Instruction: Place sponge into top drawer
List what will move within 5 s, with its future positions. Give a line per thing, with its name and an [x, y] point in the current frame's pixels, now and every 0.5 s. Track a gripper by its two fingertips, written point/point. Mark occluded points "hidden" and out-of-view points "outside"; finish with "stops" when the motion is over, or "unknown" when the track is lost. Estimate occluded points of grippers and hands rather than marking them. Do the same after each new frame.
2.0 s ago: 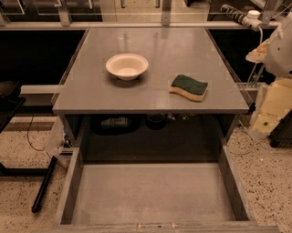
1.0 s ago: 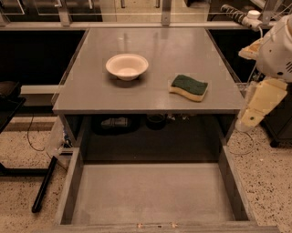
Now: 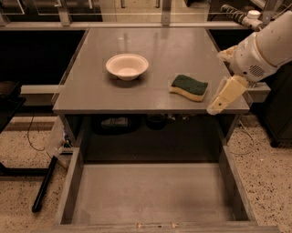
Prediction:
green and yellow sponge: [188, 88] [188, 88] [188, 88] [188, 88] [188, 88] [188, 87] [188, 86] [189, 85] [190, 85] [194, 86] [204, 91]
robot gripper: [211, 111]/[218, 56] [202, 106]/[210, 57] [195, 103]/[204, 58] [191, 101]/[202, 60] [189, 102]/[200, 63] [188, 101]/[198, 68] [188, 96]/[193, 76] [188, 93]/[193, 76] [190, 93]/[195, 76] [195, 95]/[199, 78] [208, 100]/[211, 81]

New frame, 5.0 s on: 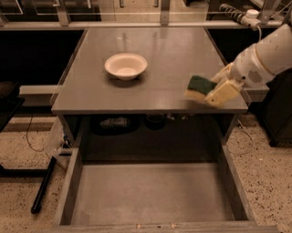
green and yellow sponge: [204, 91] [213, 114] [216, 147] [217, 177] [211, 179] [202, 171] [192, 161] [187, 165] [183, 168] [181, 170] [180, 170]
robot gripper: [208, 100]/[211, 81] [216, 125]/[220, 102] [218, 160]/[222, 136] [218, 190]/[223, 166] [212, 191]/[218, 168] [204, 182]/[209, 161] [193, 170]/[199, 152] [188, 173]/[194, 156] [184, 178]/[190, 160] [182, 180]/[188, 162] [181, 181]/[188, 162]

